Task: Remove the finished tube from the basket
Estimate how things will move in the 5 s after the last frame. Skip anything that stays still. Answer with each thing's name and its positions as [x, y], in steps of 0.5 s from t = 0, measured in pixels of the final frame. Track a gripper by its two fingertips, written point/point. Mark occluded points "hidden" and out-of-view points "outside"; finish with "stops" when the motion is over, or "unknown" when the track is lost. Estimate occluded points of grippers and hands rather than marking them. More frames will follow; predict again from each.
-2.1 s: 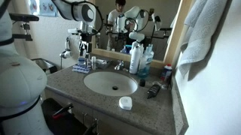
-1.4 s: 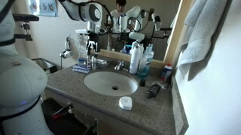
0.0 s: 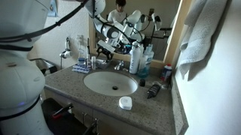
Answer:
gripper: [106, 62]/[98, 57] [106, 63]/[98, 58] [106, 62]/[98, 57] [106, 64]/[98, 59] [107, 61]/[99, 58] [106, 62]/[98, 59] [106, 63]/[98, 60] [104, 64]/[99, 62] [103, 64]/[102, 63] [103, 62]/[103, 62] [105, 59]/[105, 59]

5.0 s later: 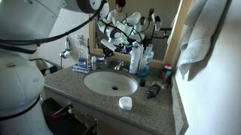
flattened blue and white toothpaste tube: [101, 61] [100, 58] [97, 53] [93, 48] [85, 46] [74, 54] [68, 64] [69, 72] [69, 77] stops
gripper: [105, 59]/[105, 59] [105, 56]/[105, 56] [104, 51]/[104, 51] [102, 46]/[102, 46] [92, 47]/[92, 47] [82, 55]/[82, 55] [76, 63]/[76, 63] [76, 66]/[76, 63] [80, 67]/[77, 57] [82, 53]/[74, 42] [83, 36]/[73, 27]

